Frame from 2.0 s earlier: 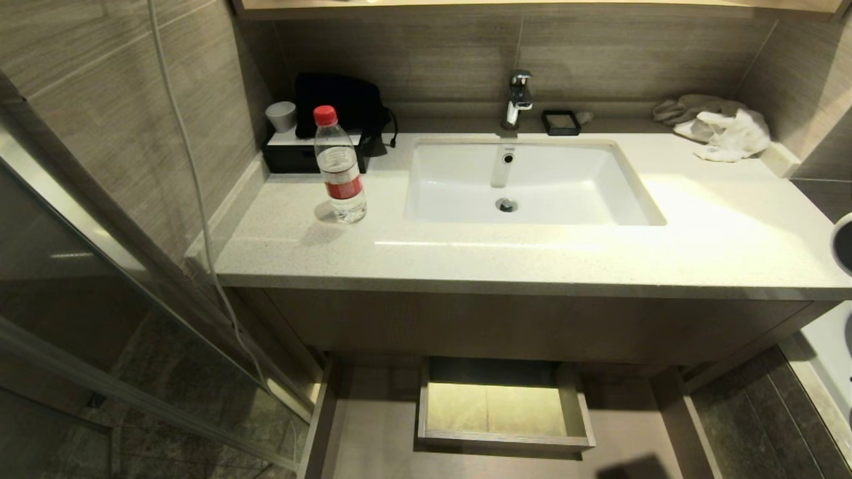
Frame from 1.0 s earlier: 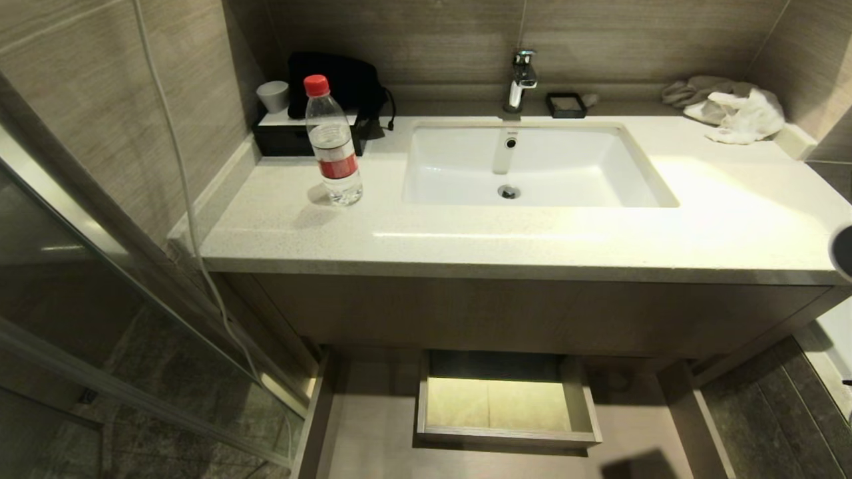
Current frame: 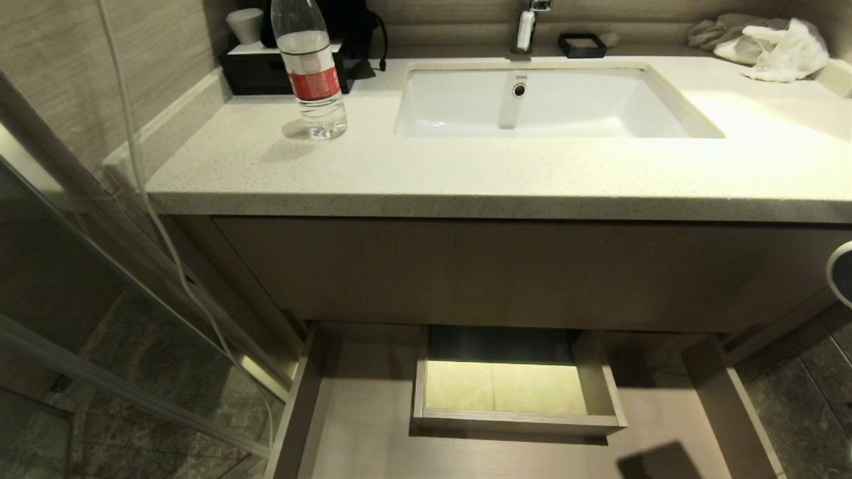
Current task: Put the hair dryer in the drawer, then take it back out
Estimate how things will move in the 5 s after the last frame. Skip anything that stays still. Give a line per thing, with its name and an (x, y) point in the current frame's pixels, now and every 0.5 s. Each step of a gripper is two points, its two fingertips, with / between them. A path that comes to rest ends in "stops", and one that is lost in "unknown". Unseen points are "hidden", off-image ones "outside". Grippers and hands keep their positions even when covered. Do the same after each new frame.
white hair dryer: (843, 275) (845, 277) (846, 281) (846, 287) (843, 293) (836, 313) (819, 319) (802, 324) (790, 343) (778, 355) (777, 358)
wooden drawer: (520, 420) (526, 411) (531, 404) (534, 400) stops
robot's right gripper: outside outside outside outside outside outside (782, 312)/(809, 301) (750, 306)/(775, 292) (747, 336)/(771, 323) (733, 350)/(756, 337) (741, 347)/(766, 337)

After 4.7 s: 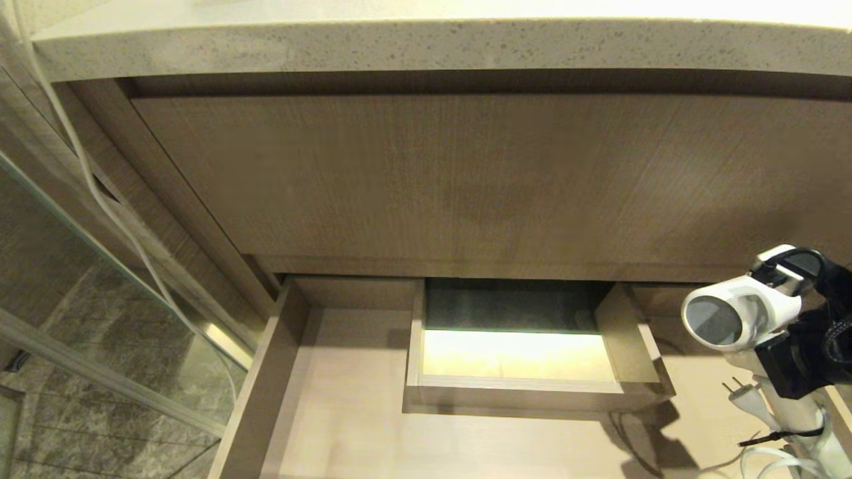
white hair dryer: (773, 357) (781, 360) (782, 367) (772, 380) (757, 389) (734, 395) (719, 398) stops
robot's right gripper: (731, 349)/(754, 337) (740, 339)/(764, 330) (752, 351)/(774, 342) (744, 363)/(764, 355) (731, 370)/(750, 363) (717, 376)/(735, 369) (704, 386)/(739, 373) (725, 349)/(759, 336) (845, 325)/(847, 325) outside outside

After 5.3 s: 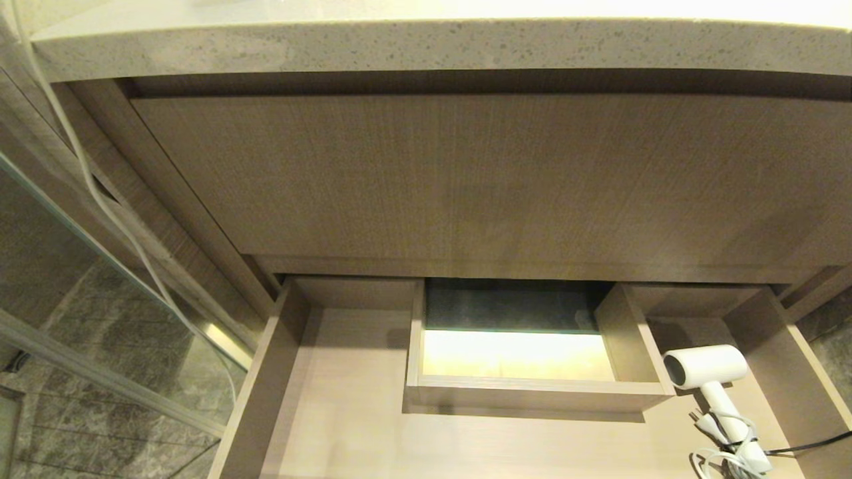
white hair dryer: (719, 398) (719, 398) (714, 386) (698, 354) (672, 307) hidden hidden hidden hidden hidden hidden
wooden drawer: (537, 397) (537, 397) (537, 391) (533, 374) (528, 339) (523, 306) stops
robot's right gripper: outside outside outside outside (839, 337)/(841, 337) (832, 309)/(834, 309) (832, 295)/(834, 295) (790, 280)/(792, 279) (745, 351)/(762, 299) (671, 372)/(675, 289) (628, 333)/(621, 255)

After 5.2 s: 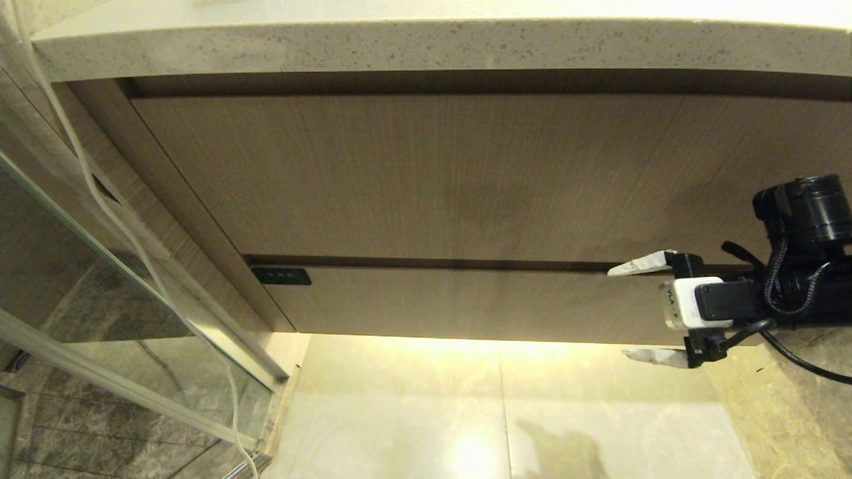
robot's right gripper: (622, 345)/(608, 266) (589, 338)/(573, 264) (580, 338)/(562, 268) (574, 334)/(561, 267) (553, 319)/(550, 255) (546, 316)/(546, 254) (538, 312)/(539, 253) (537, 314)/(540, 256) (542, 326)/(543, 268) (550, 342)/(549, 282) (554, 350)/(553, 290)

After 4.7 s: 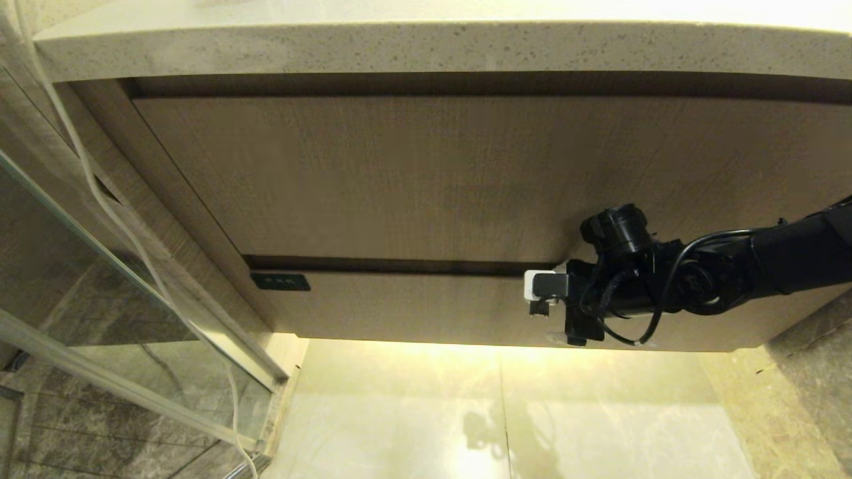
white hair dryer: hidden hidden hidden hidden hidden (646, 274) (649, 277) (654, 284) (666, 297) (676, 315) (687, 331)
wooden drawer: (523, 309) (524, 314) (525, 319) (526, 324) (526, 322) (525, 320) (525, 322) (526, 329) (528, 340) (530, 352) (533, 370)
robot's right gripper: (552, 347)/(551, 287) (559, 357)/(556, 297) (567, 370)/(562, 307) (606, 367)/(599, 296) (663, 389)/(655, 302) (653, 394)/(649, 309) (609, 399)/(604, 321) (623, 398)/(618, 316) (695, 413)/(697, 316) (788, 389)/(799, 338) outside

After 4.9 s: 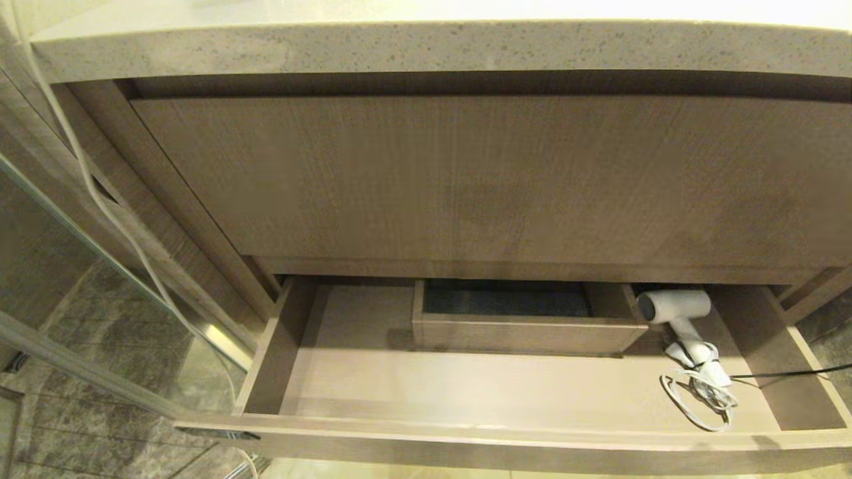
white hair dryer: (686, 329) (695, 349) (705, 369) (714, 387) stops
wooden drawer: (532, 369) (534, 378) (535, 388) (537, 397) stops
robot's right gripper: outside (841, 312)/(843, 310) (796, 350)/(801, 348) (778, 397)/(821, 380) (722, 379)/(774, 362) (703, 387)/(756, 369) (697, 386)/(751, 369) (703, 391)/(758, 376) (692, 392)/(746, 378) (684, 398)/(735, 386) (695, 393)/(723, 387)

